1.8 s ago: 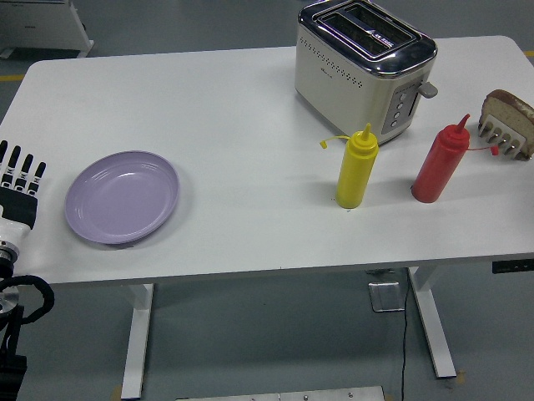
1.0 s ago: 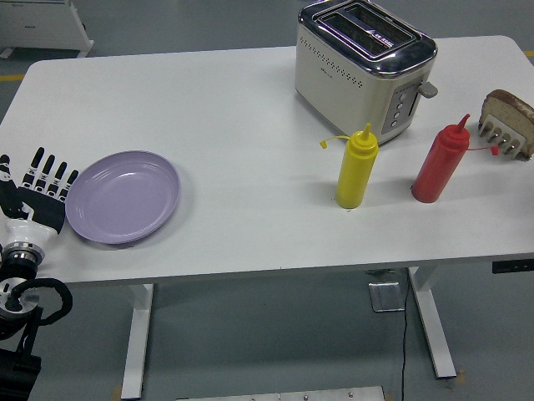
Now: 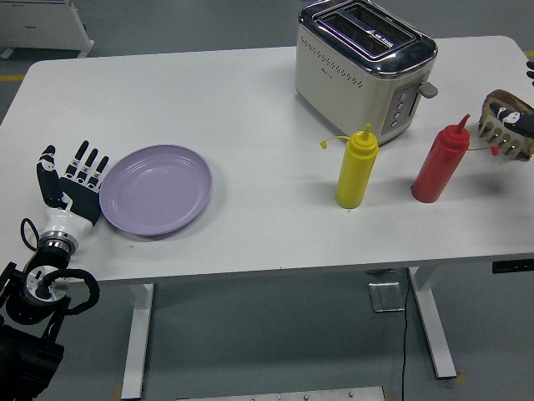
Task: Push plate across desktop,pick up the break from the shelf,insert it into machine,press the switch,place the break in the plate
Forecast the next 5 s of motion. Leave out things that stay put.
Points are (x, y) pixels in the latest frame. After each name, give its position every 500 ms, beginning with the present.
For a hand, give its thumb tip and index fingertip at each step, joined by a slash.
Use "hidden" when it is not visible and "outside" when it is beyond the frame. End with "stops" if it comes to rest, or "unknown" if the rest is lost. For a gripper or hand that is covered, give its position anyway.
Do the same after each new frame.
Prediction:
purple plate: (156, 190) (177, 187) (194, 186) (211, 185) (227, 184) (238, 183) stops
slice of bread: (509, 124) (509, 124) (509, 124) (509, 123) (508, 119) (506, 103) (506, 63) (487, 18) (436, 0) (395, 3) (377, 7)
left robot hand: (52, 147)/(87, 142) (77, 140)/(111, 137) (97, 137)/(131, 135) (116, 134)/(149, 133) (133, 129)/(166, 128) (141, 121)/(175, 121) (96, 104)/(131, 100) (27, 124)/(39, 117) (0, 135)/(1, 127) (0, 136)/(3, 128) (0, 134)/(8, 127)
right robot hand: (491, 105)/(526, 64) (487, 115)/(523, 67) (491, 114)/(518, 77) (496, 112)/(512, 88) (504, 104)/(516, 86) (509, 86)/(521, 68) (517, 45)/(529, 27) (502, 13)/(512, 8) outside outside outside

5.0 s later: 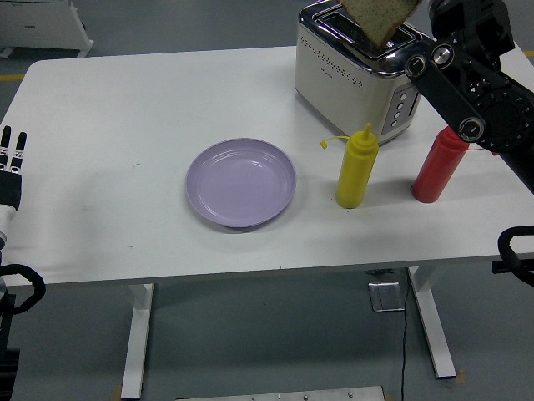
slice of bread: (377, 7) (372, 14) (360, 25) (360, 30) (360, 31) (360, 31) (360, 31) (360, 31) (360, 31) (360, 34) (359, 40)
grey toaster lever: hidden hidden hidden hidden (427, 91) (427, 91) (427, 91) (427, 91) (427, 91) (426, 96) (422, 104)
right robot hand: outside (382, 0)/(392, 0) (367, 2)/(379, 0) outside outside (489, 0)/(476, 0) (473, 35)/(456, 29) (461, 62)/(443, 57) (450, 81)/(433, 78) (441, 95)/(424, 91) (436, 106)/(419, 100)

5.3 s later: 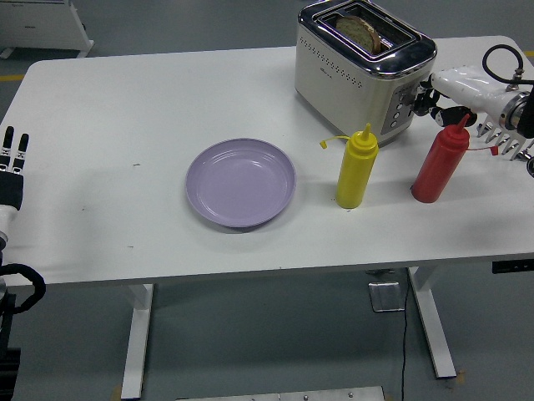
slice of bread: (358, 45) (357, 48) (357, 48) (360, 34) stops
grey toaster lever: (420, 110) (419, 114) (421, 110) (426, 96) (426, 94) (426, 94) (426, 94) (426, 94) hidden hidden hidden
right robot hand: (433, 111)/(416, 106) (432, 116)/(415, 110) (433, 111)/(416, 106) (444, 73)/(429, 68) (436, 27)/(432, 21) (396, 6)/(401, 0) (361, 9)/(372, 0) (349, 17)/(364, 2) (347, 24)/(365, 6) (347, 27)/(367, 9) (355, 28)/(370, 10)

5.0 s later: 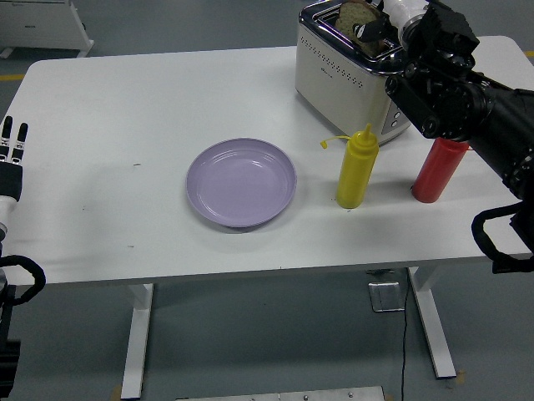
slice of bread: (360, 32) (353, 33) (354, 23) hidden hidden (234, 53) (238, 129) (235, 154) (233, 165) (233, 170) (234, 170)
right robot hand: (355, 28)/(370, 10) (347, 32)/(362, 12) (348, 13)/(361, 4) outside outside (226, 31)/(247, 7) (227, 109)/(224, 82) (225, 134)/(222, 107) (223, 144)/(221, 119) (224, 149)/(222, 125) (228, 149)/(227, 125)

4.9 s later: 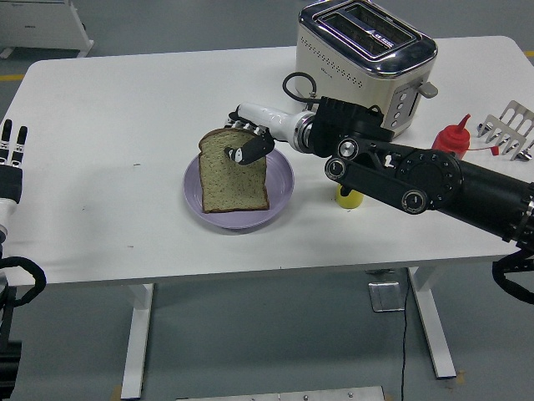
purple plate: (239, 185) (239, 185) (239, 185) (239, 185) (239, 185) (239, 185) (239, 185) (237, 188) (232, 196) stops
slice of bread: (234, 171) (237, 164) (236, 149) (236, 149) (235, 150) (235, 154) (234, 159) (234, 169) (232, 176) (232, 181) (232, 181)
right robot hand: (227, 150)/(226, 126) (231, 145)/(230, 120) (230, 140)/(232, 113) (229, 135)/(230, 112) (228, 143)/(229, 116) (227, 134)/(225, 114) (228, 133)/(225, 116) (227, 143)/(223, 123) (228, 151)/(219, 122) (222, 148)/(213, 100) (240, 93)/(232, 38)

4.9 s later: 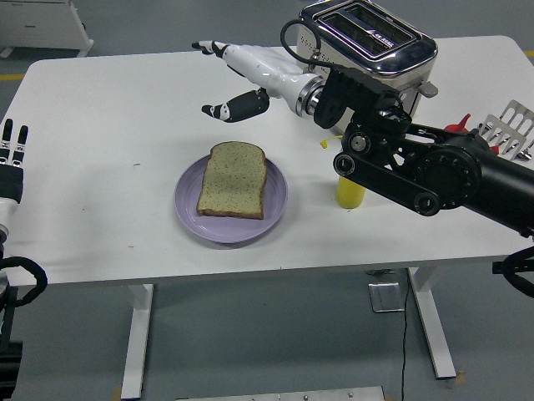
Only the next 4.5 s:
left robot hand: (0, 128)/(10, 120) (0, 129)/(6, 122) (0, 130)/(1, 123) stops
right robot hand: (203, 109)/(193, 45) (391, 29)/(387, 8) outside outside outside outside outside outside outside outside

